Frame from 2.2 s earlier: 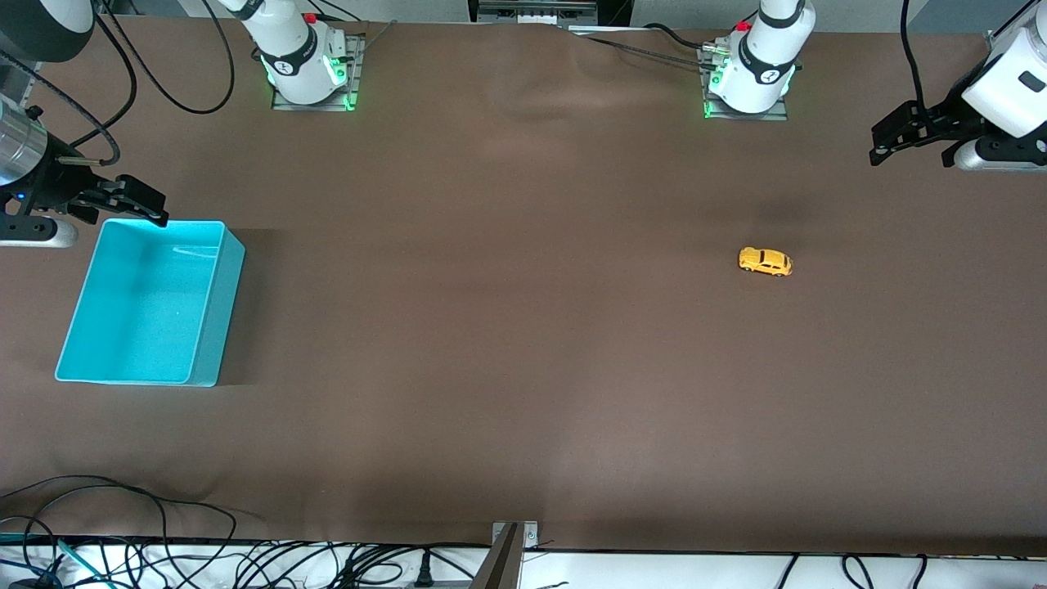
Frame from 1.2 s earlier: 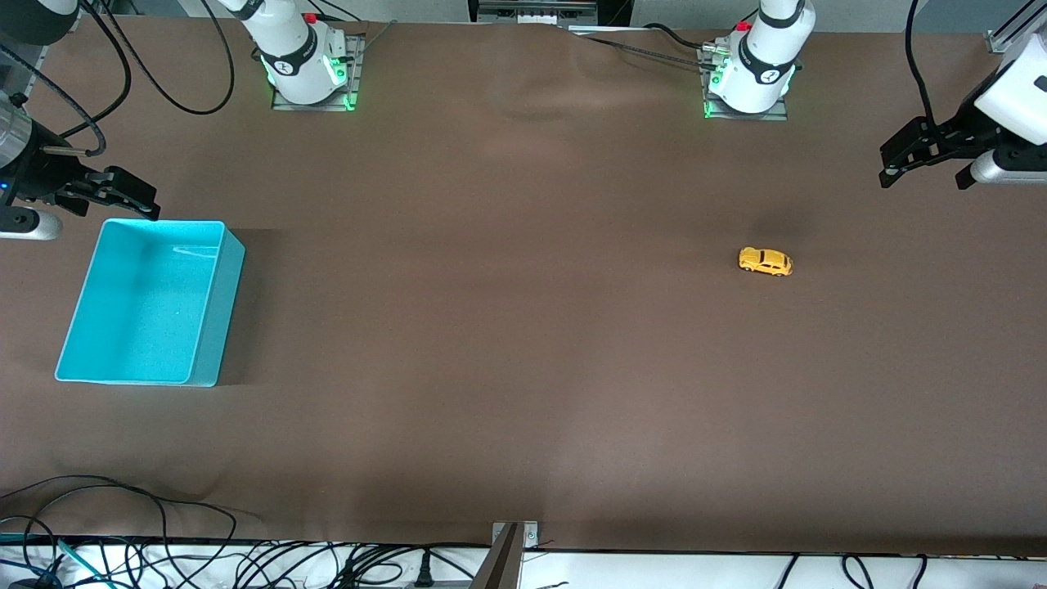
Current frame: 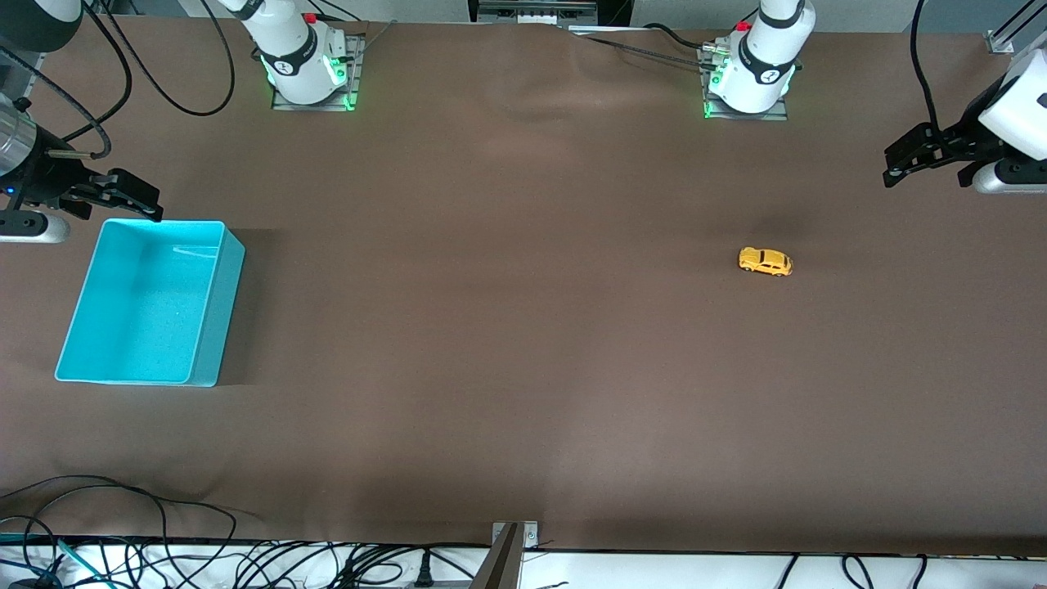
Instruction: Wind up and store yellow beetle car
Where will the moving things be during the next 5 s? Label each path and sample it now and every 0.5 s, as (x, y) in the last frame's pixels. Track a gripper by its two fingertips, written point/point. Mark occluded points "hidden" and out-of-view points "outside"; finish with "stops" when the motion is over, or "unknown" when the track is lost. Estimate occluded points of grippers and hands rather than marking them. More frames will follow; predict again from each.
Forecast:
robot's left gripper: (889, 179)/(957, 178) (887, 177)/(955, 177) (883, 178)/(951, 178) (883, 178)/(950, 178) (883, 178)/(950, 178) (881, 180)/(948, 180) (853, 219)/(915, 220) (819, 243)/(874, 244) (784, 245)/(832, 246) (756, 224)/(799, 239) (762, 219)/(787, 254)

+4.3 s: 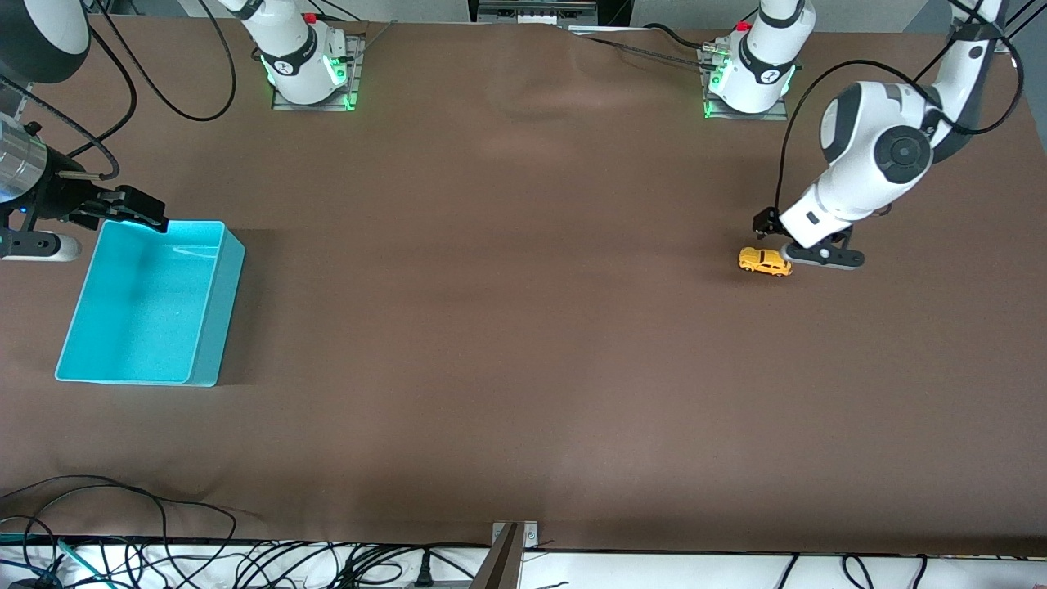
yellow beetle toy car: (766, 262) (766, 262) (766, 262) (767, 262) (769, 263) (774, 263) (790, 264) (804, 265) (794, 265) (783, 265) (687, 271)
robot's left gripper: (762, 234)/(807, 240) (759, 216)/(792, 246) (764, 229)/(777, 268) (765, 240)/(769, 279) (769, 249)/(772, 275) (780, 254)/(783, 273) (789, 254)/(792, 273) (830, 253)/(835, 272) (850, 252)/(855, 270) (854, 247)/(865, 282) (857, 247)/(869, 287)

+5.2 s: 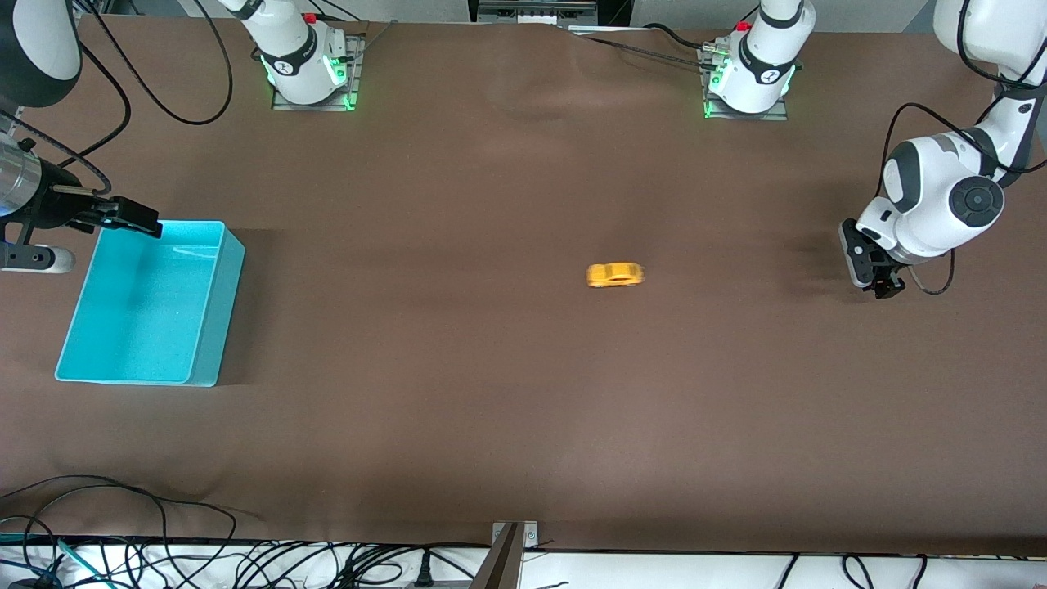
yellow beetle toy car: (615, 275) (472, 284) (328, 293) (290, 296) stops
robot's left gripper: (857, 248)/(869, 287) (875, 255)/(892, 295) (902, 232)/(922, 280) (930, 193)/(968, 246) (931, 135)/(994, 178) (881, 123)/(953, 144) (855, 166)/(924, 176) (851, 185)/(918, 194) stops
robot's right gripper: (96, 228)/(157, 232) (101, 233)/(161, 237) (107, 238)/(167, 242) (115, 239)/(176, 239) (145, 238)/(206, 219) (168, 260)/(211, 217) (210, 283)/(239, 238) (238, 287)/(261, 243) (262, 286)/(279, 244) (264, 293)/(277, 252) (262, 301)/(272, 260)

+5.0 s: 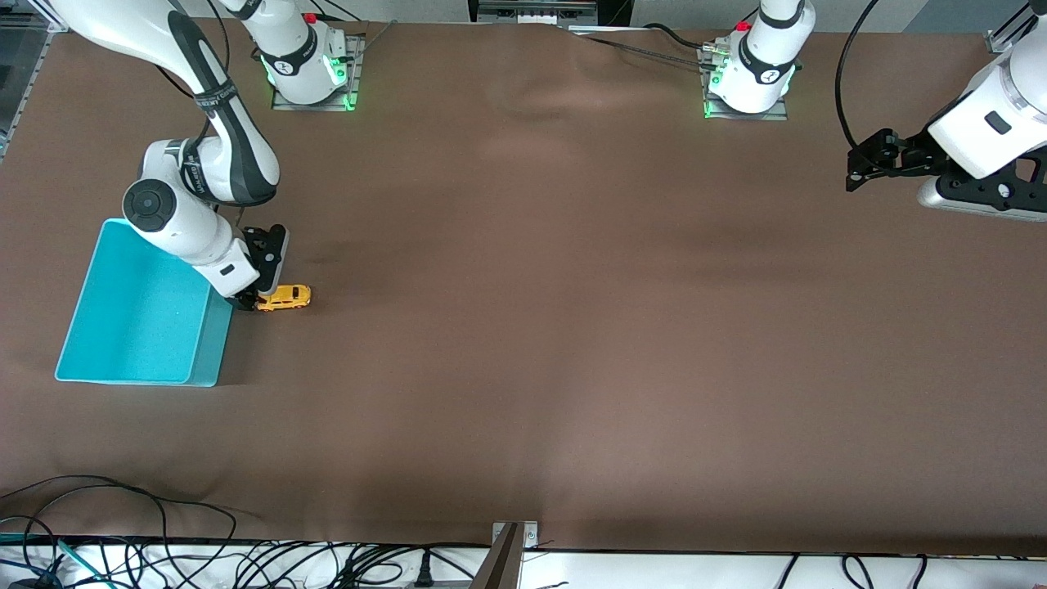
yellow beetle toy car: (285, 298) (285, 298) (285, 298) (284, 302) (275, 307) (247, 296) (200, 283) (169, 281) (158, 284) stops
robot's right gripper: (262, 301)/(272, 260) (267, 310)/(276, 269) (273, 314)/(281, 275) (279, 313)/(282, 294) (269, 319)/(273, 299) (238, 310)/(241, 287) (186, 294)/(188, 271) (154, 291)/(154, 268) (151, 297)/(150, 275) (157, 301)/(155, 279) (160, 301)/(158, 280)

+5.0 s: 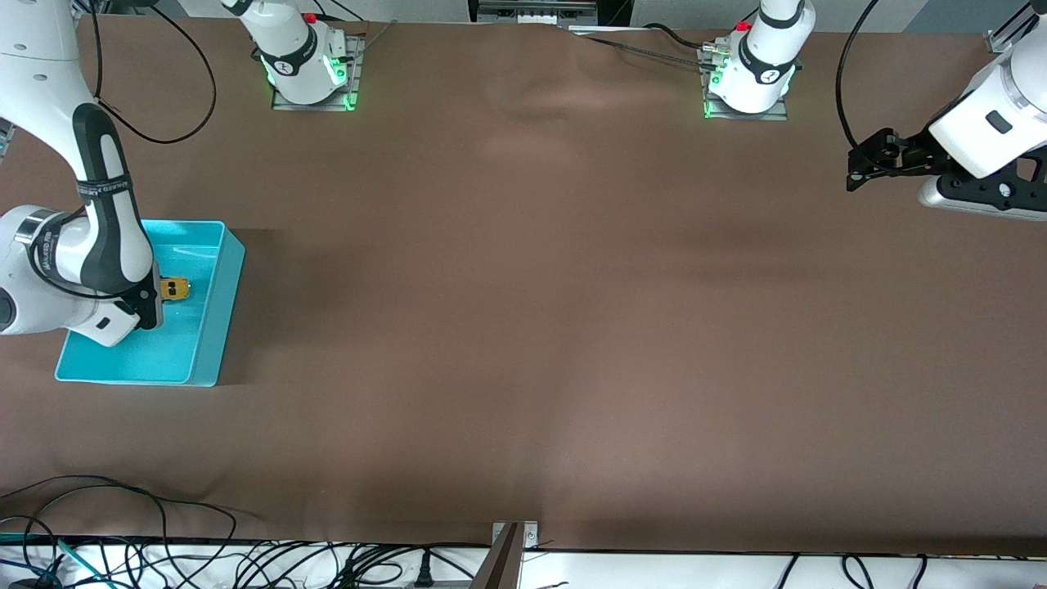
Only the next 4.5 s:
robot's left gripper: (853, 183)/(920, 192) (853, 183)/(920, 192) (853, 183)/(920, 192) (853, 183)/(921, 192) (857, 183)/(925, 191) (890, 179)/(964, 185) stops
robot's right gripper: (159, 301)/(158, 280) (157, 310)/(153, 270) (147, 302)/(142, 261) (129, 282)/(133, 237) (131, 270)/(152, 227) (131, 265)/(166, 227) (120, 260)/(168, 233) (106, 222)/(164, 212) (121, 182)/(183, 184) (110, 181)/(171, 184)

